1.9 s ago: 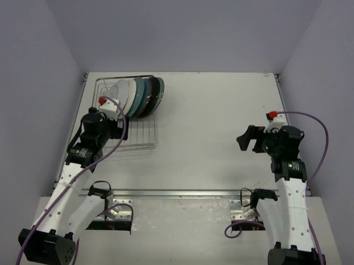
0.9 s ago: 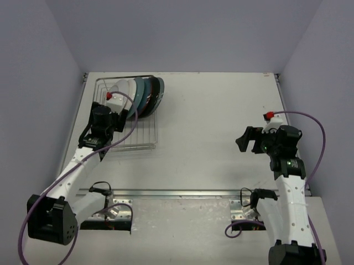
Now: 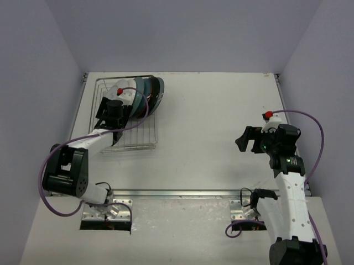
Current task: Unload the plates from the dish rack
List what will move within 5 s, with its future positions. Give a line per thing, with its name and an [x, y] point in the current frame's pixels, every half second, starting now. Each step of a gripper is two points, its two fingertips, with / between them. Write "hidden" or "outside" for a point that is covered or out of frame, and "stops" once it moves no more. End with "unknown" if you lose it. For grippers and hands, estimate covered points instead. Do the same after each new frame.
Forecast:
red plate with teal flower: [117, 99] [117, 98] [115, 96] [114, 94] [111, 91] [106, 84] [100, 77] [103, 86] [118, 94] [140, 109] [153, 120]
robot's left gripper: [101, 110]/[116, 115] [103, 107]/[116, 111] [102, 97]/[115, 100] [107, 94]/[112, 95] [104, 94]/[104, 94] [102, 85]/[103, 85] [90, 69]/[91, 69] [92, 76]/[92, 76] [96, 83]/[96, 83] [126, 99]/[126, 99] [142, 107]/[142, 107]
robot's right gripper: [236, 140]/[254, 140] [236, 140]/[254, 140] [236, 140]/[254, 140] [236, 140]/[254, 140] [236, 140]/[254, 140] [235, 140]/[253, 139] [234, 139]/[250, 138] [229, 137]/[244, 137] [223, 130]/[232, 131] [207, 116]/[213, 118] [181, 120]/[187, 120]

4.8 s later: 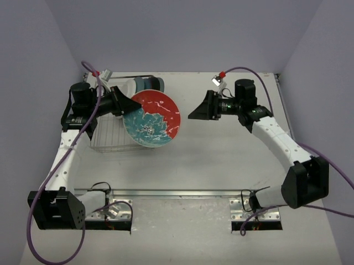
red plate with teal flower: [152, 118] [155, 121] [157, 123] [178, 113] [206, 105] [216, 105] stops
robot's left gripper: [139, 104]/[140, 104] [144, 109]/[145, 109] [147, 110]/[148, 110] [139, 104]/[149, 102] [119, 83]/[136, 81] [114, 85]/[132, 83] [115, 88]/[133, 86] [110, 89]/[129, 86] [95, 92]/[116, 93] [106, 108]/[124, 115] [110, 106]/[126, 113]
robot's right gripper: [189, 116]/[195, 117] [175, 123]/[180, 124] [173, 123]/[173, 123] [188, 123]/[188, 123] [227, 108]/[227, 108] [229, 110]/[229, 111] [228, 112]/[228, 112] [227, 107]/[233, 115] [239, 94]/[253, 102] [238, 110]/[253, 117] [238, 112]/[252, 118]

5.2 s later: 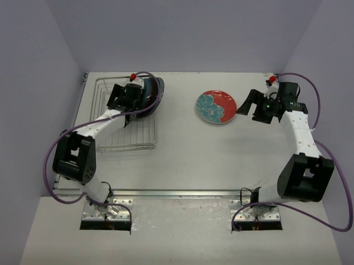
white watermelon plate: [126, 98] [125, 94] [124, 92] [124, 90] [118, 76] [133, 80] [166, 111] [173, 117] [194, 109] [219, 99] [218, 101]
robot's left gripper: [111, 100]/[126, 106] [118, 94]/[127, 97] [120, 93]/[121, 93] [117, 91]/[118, 91] [114, 76]/[115, 76] [110, 69]/[111, 69] [151, 107]/[152, 107] [157, 110]/[158, 110] [145, 98]/[159, 100] [118, 82]/[138, 83] [115, 86]/[135, 86]
robot's right gripper: [237, 112]/[251, 118] [236, 112]/[250, 119] [235, 114]/[249, 120] [233, 113]/[246, 120] [231, 113]/[243, 119] [223, 110]/[233, 114] [201, 112]/[210, 109] [190, 116]/[190, 116] [202, 116]/[203, 116] [231, 104]/[231, 104] [229, 104]/[230, 104]

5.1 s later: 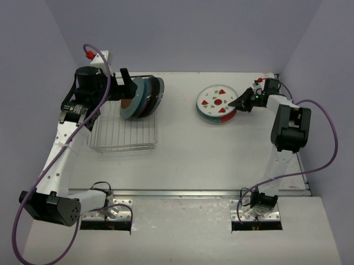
grey-green plate: [132, 98] [132, 98] [132, 98] [132, 98] [132, 98] [132, 98] [132, 98] [132, 96] [131, 94] [130, 91] [125, 75]
robot's left gripper: [115, 86]/[135, 86] [115, 87]/[135, 87] [107, 87]/[129, 86] [101, 89]/[124, 87] [106, 94]/[126, 96] [118, 102]/[134, 109] [125, 95]/[138, 101] [125, 91]/[135, 95] [126, 94]/[127, 95] [123, 93]/[124, 93] [121, 74]/[122, 74]
robot's right gripper: [229, 105]/[229, 106] [227, 104]/[230, 109] [221, 106]/[233, 112] [220, 106]/[236, 109] [218, 105]/[234, 106] [225, 97]/[243, 97] [223, 103]/[241, 103] [222, 104]/[240, 105] [222, 106]/[239, 106] [220, 106]/[237, 107] [219, 105]/[235, 106]

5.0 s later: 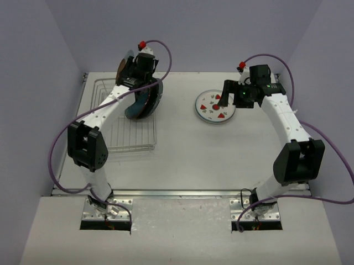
grey-green plate: [125, 73] [125, 77] [154, 100] [169, 107] [177, 106] [192, 104] [208, 103] [213, 103] [214, 104] [219, 106] [220, 107]
robot's left gripper: [119, 73]/[121, 73] [118, 72]/[120, 72] [151, 101]/[152, 102] [160, 106]/[160, 106] [155, 101]/[163, 100] [135, 92]/[149, 90] [134, 92]/[148, 90] [134, 92]/[148, 90] [134, 93]/[148, 91] [131, 93]/[146, 90] [119, 93]/[137, 90]
robot's right gripper: [218, 105]/[235, 106] [212, 106]/[227, 106] [202, 100]/[211, 98] [187, 107]/[192, 106] [187, 112]/[187, 112] [222, 104]/[222, 104] [223, 105]/[223, 105] [224, 106]/[224, 106] [223, 103]/[229, 109] [226, 101]/[238, 109] [225, 104]/[241, 108]

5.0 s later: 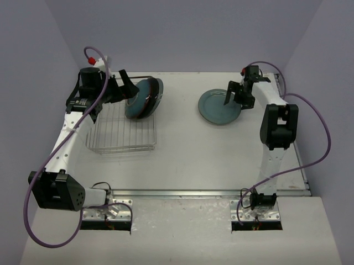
dark teal plate with brown rim: [139, 98] [139, 98] [139, 98] [138, 98] [136, 95] [133, 91] [133, 90] [133, 91] [131, 83] [132, 77] [166, 99]
robot's left gripper: [120, 93]/[137, 90] [125, 94]/[145, 100] [129, 96]/[146, 104] [134, 95]/[145, 100] [127, 92]/[136, 94] [125, 92]/[131, 92] [125, 93]/[125, 93] [125, 92]/[126, 92] [122, 80]/[123, 80] [119, 80]/[120, 80] [152, 95]/[152, 95]
robot's right gripper: [226, 104]/[241, 108] [231, 96]/[249, 99] [233, 99]/[251, 103] [232, 100]/[249, 103] [230, 101]/[248, 104] [229, 102]/[247, 105] [228, 103]/[246, 107] [227, 103]/[244, 107] [226, 103]/[243, 107] [221, 100]/[236, 103] [205, 95]/[213, 96]

